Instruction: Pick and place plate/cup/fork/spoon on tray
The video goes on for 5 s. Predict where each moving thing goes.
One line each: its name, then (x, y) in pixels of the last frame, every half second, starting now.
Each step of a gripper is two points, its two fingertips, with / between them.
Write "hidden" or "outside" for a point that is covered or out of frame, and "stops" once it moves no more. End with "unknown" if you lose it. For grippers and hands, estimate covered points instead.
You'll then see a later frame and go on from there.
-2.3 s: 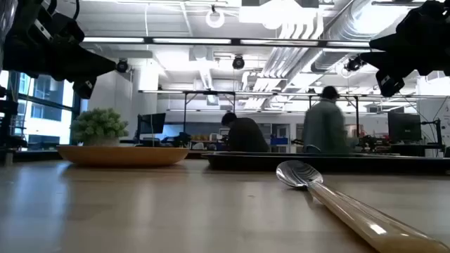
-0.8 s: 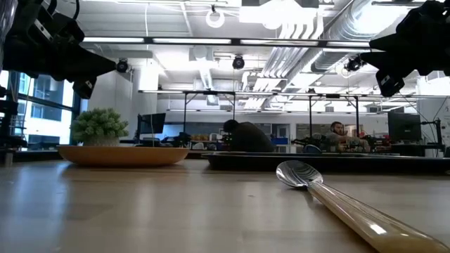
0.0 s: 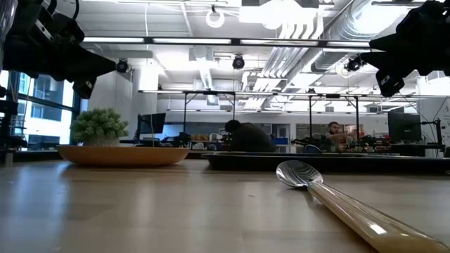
robot's left gripper: (116, 67)/(116, 67) (118, 67)/(118, 67) (120, 68)/(120, 68) (120, 68)/(120, 68) (123, 49)/(123, 49) (125, 55)/(124, 54) (123, 50)/(123, 41) (128, 18)/(128, 10) (144, 3)/outside outside (115, 11)/(111, 0)
robot's right gripper: (369, 46)/(361, 56) (369, 46)/(361, 56) (369, 46)/(361, 56) (368, 40)/(360, 52) (352, 41)/(350, 52) (352, 35)/(350, 46) (352, 35)/(351, 45) (363, 13)/(360, 24) outside outside/(366, 4) outside/(366, 8)

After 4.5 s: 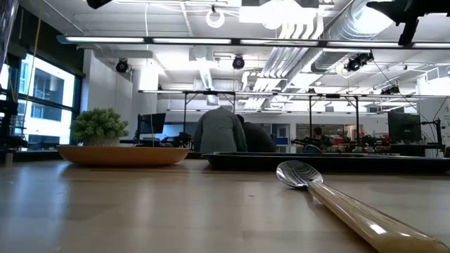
purple faceted cup: (4, 28) (4, 28) (4, 28) (4, 28) (4, 28) (4, 28) (6, 37) (8, 48) (77, 54) (179, 54) (226, 61)
robot's left gripper: outside (115, 11)/(111, 0) outside outside (5, 5)/outside outside (9, 37)/outside (2, 43)/outside (79, 38)/(78, 37) (191, 36)/(191, 36) (216, 42)/(216, 42)
robot's right gripper: outside/(366, 4) outside/(366, 8) (364, 5)/(363, 15) (363, 10)/(363, 19) (363, 10)/(363, 19) (363, 10)/(363, 19) (363, 10)/(363, 19) (363, 10)/(363, 20) (363, 10)/(363, 20) (363, 10)/(363, 20) (363, 14)/(363, 24)

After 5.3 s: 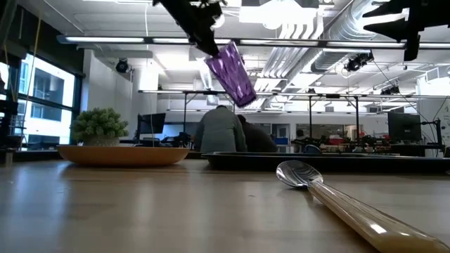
purple faceted cup: (232, 74) (231, 94) (229, 113) (228, 123) (229, 126) (229, 126) (231, 127) (232, 127) (233, 127) (234, 127) (238, 128)
robot's left gripper: (222, 59)/(222, 59) (226, 90)/(226, 90) (224, 102)/(224, 102) (223, 105)/(223, 105) (224, 107)/(224, 107) (226, 106)/(226, 106) (229, 105)/(229, 105) (231, 104)/(231, 104) (231, 104)/(232, 104) (233, 103)/(234, 103) (237, 100)/(238, 101)

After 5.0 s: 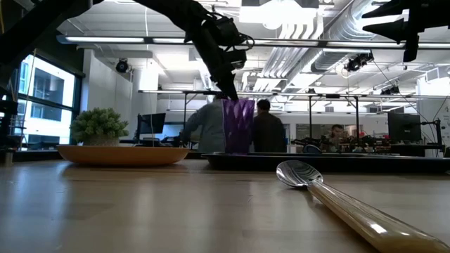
robot's left gripper: (237, 100)/(238, 101) (236, 100)/(237, 101) (236, 98)/(237, 99) (228, 81)/(230, 80) (193, 71)/(195, 69) (193, 46)/(195, 42) (178, 34)/(178, 29) (170, 37)/(170, 31) (177, 29)/(176, 23) stops
robot's right gripper: (361, 18)/(362, 28) (361, 18)/(362, 28) (361, 18)/(362, 28) (362, 12)/(362, 22) outside outside outside/(350, 10) (422, 32)/(443, 43) outside outside outside

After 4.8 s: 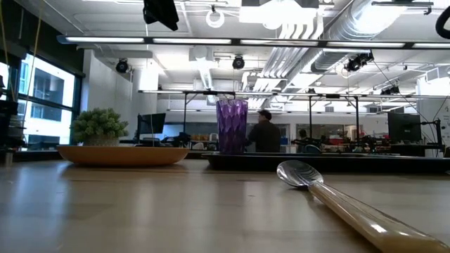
fork with wooden handle: hidden hidden hidden hidden hidden (415, 72) (393, 107) (384, 137) (381, 150) (379, 154) (378, 157)
robot's left gripper: (176, 30)/(177, 23) (176, 30)/(177, 23) (176, 30)/(176, 23) (176, 30)/(176, 23) (176, 29)/(176, 23) (176, 30)/(176, 23) (176, 30)/(176, 23) (177, 31)/(177, 26) (179, 38)/(180, 34) stops
robot's right gripper: outside outside outside outside outside (414, 72)/(418, 71) (383, 105)/(386, 105) (384, 142)/(386, 142) (376, 153)/(379, 153) (378, 163)/(380, 163) (376, 163)/(381, 163)

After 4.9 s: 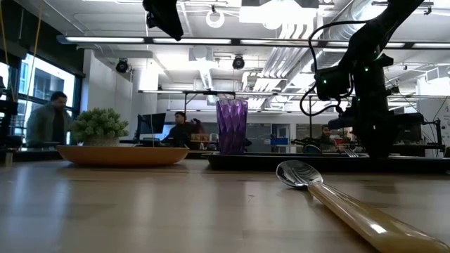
robot's left gripper: (180, 40)/(182, 36) (180, 40)/(182, 36) (180, 40)/(182, 36) (180, 40)/(182, 36) (180, 40)/(182, 36) (179, 41)/(182, 36) (178, 26)/(185, 15) (175, 14)/(183, 2) (174, 67)/(181, 64) (161, 108)/(167, 109) (132, 108)/(136, 110)
robot's right gripper: (376, 163)/(381, 163) (376, 163)/(381, 163) (375, 163)/(384, 162) (373, 162)/(385, 162) (382, 147)/(394, 147) (350, 95)/(361, 100) (328, 51)/(337, 57) (329, 45)/(337, 52) stops

